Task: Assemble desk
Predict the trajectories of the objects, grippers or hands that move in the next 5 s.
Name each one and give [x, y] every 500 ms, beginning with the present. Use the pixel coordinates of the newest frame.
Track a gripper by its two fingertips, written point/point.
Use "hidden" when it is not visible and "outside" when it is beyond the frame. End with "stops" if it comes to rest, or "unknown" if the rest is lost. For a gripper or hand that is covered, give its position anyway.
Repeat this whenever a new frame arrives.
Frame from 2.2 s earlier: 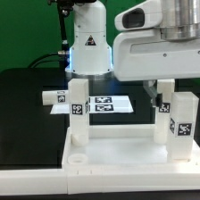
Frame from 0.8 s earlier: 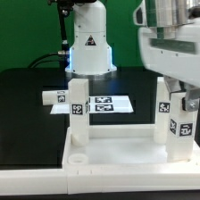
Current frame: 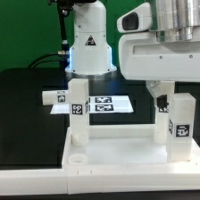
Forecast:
white desk leg: [181, 127] [181, 127] [180, 128] [179, 128] [178, 128] [180, 128] [181, 128] [182, 128] [182, 128] [180, 128] [177, 128]
white desk top: [129, 149] [129, 149] [129, 149] [129, 149] [129, 149] [129, 149] [129, 149] [129, 149] [129, 149] [127, 147] [125, 146]
gripper: [166, 107]/outside [161, 109]/outside [172, 108]/[192, 108] [169, 107]/[184, 110] [177, 106]/[182, 111] [174, 102]/[198, 111] [166, 104]/outside [167, 106]/outside [178, 104]/[195, 106] [182, 103]/[190, 108] [183, 104]/[181, 110]

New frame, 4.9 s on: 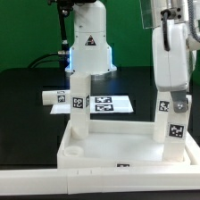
gripper: [183, 104]/[182, 109] [184, 94]/[187, 104] [180, 85]/[184, 93] [152, 71]/[163, 73] [139, 69]/[155, 68] [82, 61]/[95, 58] [65, 53]/[75, 48] [33, 72]/[40, 68] [27, 86]/[33, 85] [26, 89]/[28, 92] [26, 87]/[27, 91]

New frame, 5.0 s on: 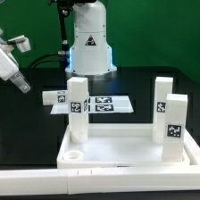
white desk leg: [65, 98] [65, 98] [65, 98] [65, 98] [65, 98] [66, 98] [66, 99] [55, 72] [38, 67] [31, 71] [20, 76]
gripper: [26, 87]/[27, 91] [43, 88]/[43, 92] [45, 88]/[45, 92] [45, 91]/[42, 97] [53, 95]/[52, 102] [54, 96]/[53, 101] [53, 96]/[53, 99] [41, 72]/[42, 72] [22, 67]/[24, 65] [18, 68]/[22, 66] [3, 66]/[10, 63]

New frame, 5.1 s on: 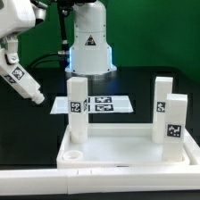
white desk leg: [18, 77] [11, 73] [25, 75] [53, 80] [59, 91] [66, 97] [70, 101] [57, 103] [63, 108] [71, 117] [75, 122]
gripper: [4, 67]/[11, 65] outside/[1, 52] outside/[8, 55] [51, 64]/[69, 64] [50, 72]/[69, 73] [48, 74]/[68, 76] [69, 82]/[88, 83] [52, 84]/[71, 85] [56, 88]/[75, 89] [61, 99]/[80, 100] [66, 103]/[84, 104]

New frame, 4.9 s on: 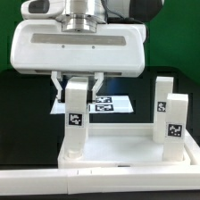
white desk leg: [176, 127] [172, 128] [172, 128] [172, 128] [173, 127] [179, 125] stops
white desk leg: [75, 121] [73, 125] [75, 124] [75, 124] [75, 125] [75, 126] [77, 127] [78, 128] stops
gripper: [66, 102]/[85, 103] [64, 108]/[82, 109] [55, 108]/[90, 109] [55, 98]/[96, 96] [56, 112]/[89, 110] [66, 111]/[81, 112] [72, 112]/[74, 117] [66, 109]/[87, 114] [55, 111]/[93, 111] [60, 111]/[94, 109] [67, 108]/[80, 111]

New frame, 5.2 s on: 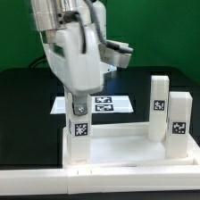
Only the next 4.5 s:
white desk leg: [80, 129] [76, 129] [76, 129] [76, 129] [75, 129] [76, 130] [77, 130] [77, 130] [77, 130] [79, 129]
gripper: [75, 107]/[80, 112] [75, 107]/[80, 114] [64, 109]/[94, 113] [57, 111]/[96, 110] [67, 109]/[81, 111] [76, 109]/[75, 114] [67, 108]/[82, 114] [57, 109]/[91, 112] [61, 110]/[89, 110] [69, 105]/[77, 109]

